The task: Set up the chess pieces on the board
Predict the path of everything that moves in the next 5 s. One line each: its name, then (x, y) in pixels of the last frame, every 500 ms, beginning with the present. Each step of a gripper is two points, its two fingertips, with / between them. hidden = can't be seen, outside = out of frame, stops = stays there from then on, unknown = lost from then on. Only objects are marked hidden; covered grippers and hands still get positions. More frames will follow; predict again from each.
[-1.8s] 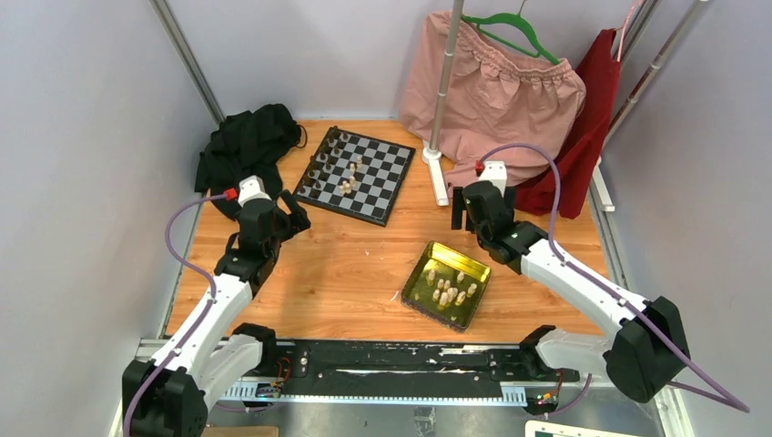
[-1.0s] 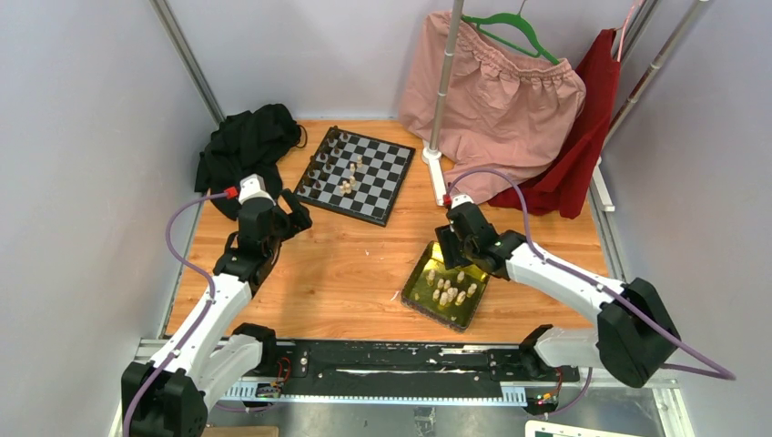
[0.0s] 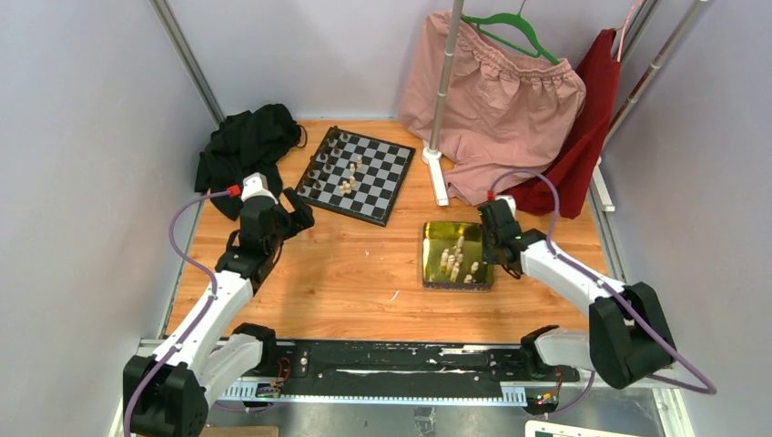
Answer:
gold metal tin: (457, 255) (494, 243) (520, 237) (521, 237) (521, 237) (521, 237) (521, 237) (521, 237) (524, 237) stops
robot's left gripper: (281, 220)/(310, 207) (284, 218)/(312, 206) (285, 219)/(313, 206) (283, 218)/(312, 205) (280, 216)/(309, 201) (279, 206)/(308, 190) (276, 200)/(303, 181) (277, 200)/(302, 180) (276, 200)/(301, 181) (276, 202)/(301, 183) (274, 206)/(299, 186)
robot's right gripper: (492, 255)/(492, 255) (533, 258)/(533, 258) (554, 261)/(554, 261) (547, 243)/(563, 258) (506, 210)/(531, 222) (427, 193)/(448, 196) (402, 183)/(419, 187) (395, 179)/(410, 184) (392, 182)/(405, 188) (391, 182)/(401, 186) (394, 187)/(397, 189)

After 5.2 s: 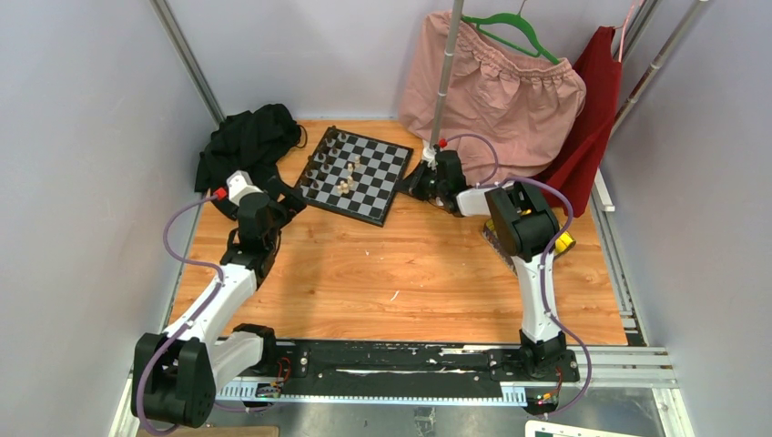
chessboard: (353, 175) (355, 178) (359, 185) (360, 201) (365, 222) (374, 241) (378, 252) stops
white chess piece: (357, 161) (360, 164) (364, 170) (366, 187) (371, 207) (380, 226) (384, 236) stops
white chess piece: (350, 167) (352, 169) (356, 175) (358, 191) (363, 212) (372, 232) (375, 242) stops
white chess piece: (349, 180) (350, 183) (352, 190) (354, 206) (360, 228) (369, 247) (373, 259) stops
white chess piece: (345, 190) (346, 192) (347, 198) (348, 215) (354, 237) (365, 257) (368, 268) stops
robot's left gripper: (273, 209)/(298, 189) (268, 210)/(293, 190) (265, 214)/(291, 193) (262, 220)/(286, 198) (259, 224)/(283, 201) (260, 226)/(284, 203) (261, 228)/(285, 205) (263, 227)/(287, 204) (265, 224)/(291, 204) stops
robot's right gripper: (395, 188)/(396, 189) (396, 193)/(397, 194) (399, 202)/(400, 203) (401, 221)/(401, 222) (407, 243)/(408, 243) (421, 263)/(422, 263) (427, 276)/(428, 276) (430, 281)/(442, 280) (424, 254)/(436, 249) (399, 238)/(411, 230) (385, 237)/(397, 229)

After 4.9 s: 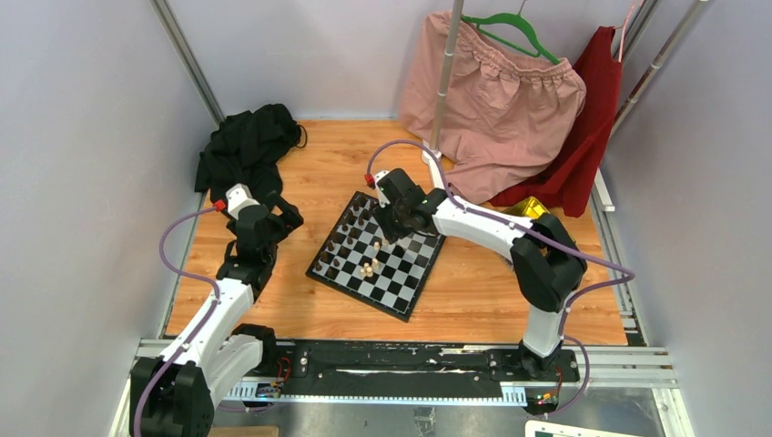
white chess piece: (385, 239) (385, 239) hidden hidden hidden hidden (427, 250) stops
robot's right gripper: (386, 236)/(398, 229) (380, 236)/(390, 229) (384, 237)/(384, 236) (396, 235)/(396, 234) (421, 246)/(421, 246) (430, 247)/(430, 247) (428, 246)/(428, 246) (424, 248)/(429, 245) (420, 243)/(429, 238) (387, 236)/(395, 230) (375, 245)/(382, 238)

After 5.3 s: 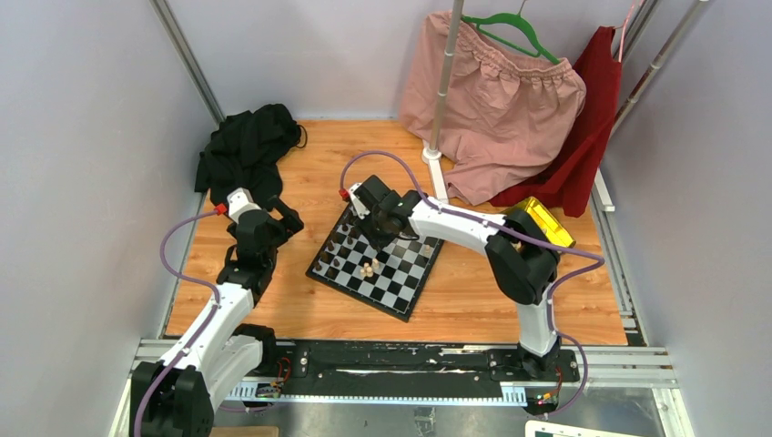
robot's right gripper: (373, 247)/(380, 240) (375, 246)/(376, 245) (380, 237)/(380, 237) (409, 225)/(410, 225) (421, 223)/(421, 223) (425, 223)/(426, 223) (423, 225)/(429, 223) (420, 220)/(427, 217) (383, 242)/(389, 236) (376, 259)/(382, 252) (375, 265)/(380, 258)

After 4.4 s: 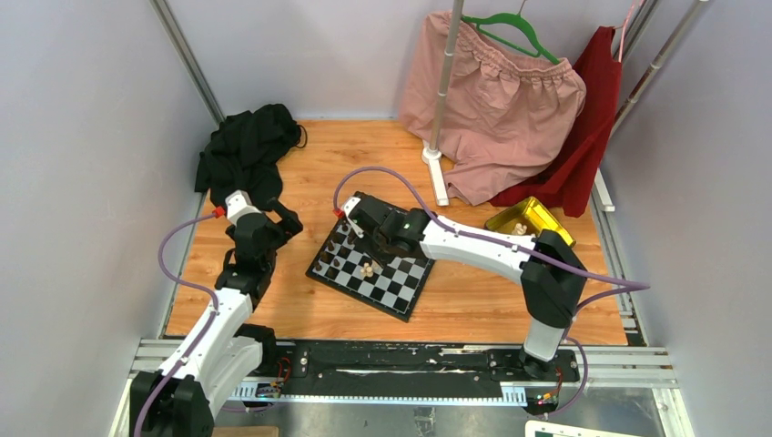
white chess piece: (374, 262) hidden hidden hidden hidden hidden hidden (431, 239) stops
robot's right gripper: (377, 258)/(382, 251) (375, 264)/(381, 258) (372, 265)/(377, 258) (372, 262)/(376, 258) (374, 259)/(374, 259) (382, 244)/(382, 244) (425, 221)/(425, 221) (435, 227)/(435, 227) (432, 233)/(432, 233) (428, 235)/(436, 231) (419, 229)/(426, 224)

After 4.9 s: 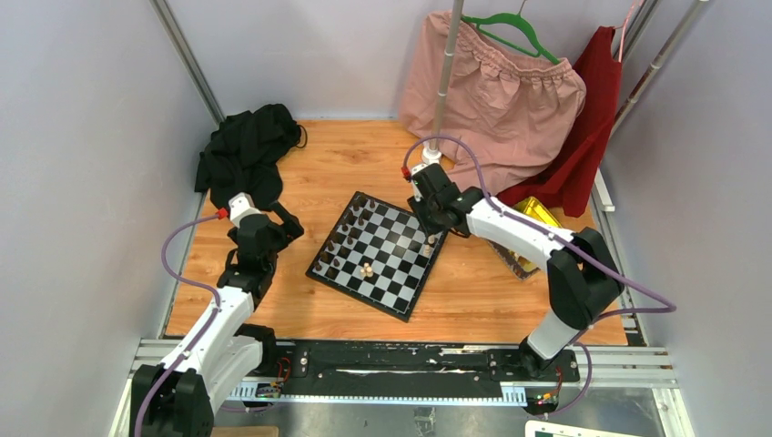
white chess piece: (369, 272) (369, 272) (369, 272) (369, 272) (369, 272) hidden hidden hidden hidden (438, 231) (438, 231)
robot's right gripper: (424, 228)/(432, 224) (388, 260)/(393, 252) (375, 272)/(379, 264) (368, 274)/(371, 266) (367, 274)/(369, 271) (368, 273)/(369, 271) (376, 257)/(377, 255) (428, 212)/(430, 212) (437, 221)/(438, 220) (436, 228)/(438, 228) (434, 229)/(442, 227)

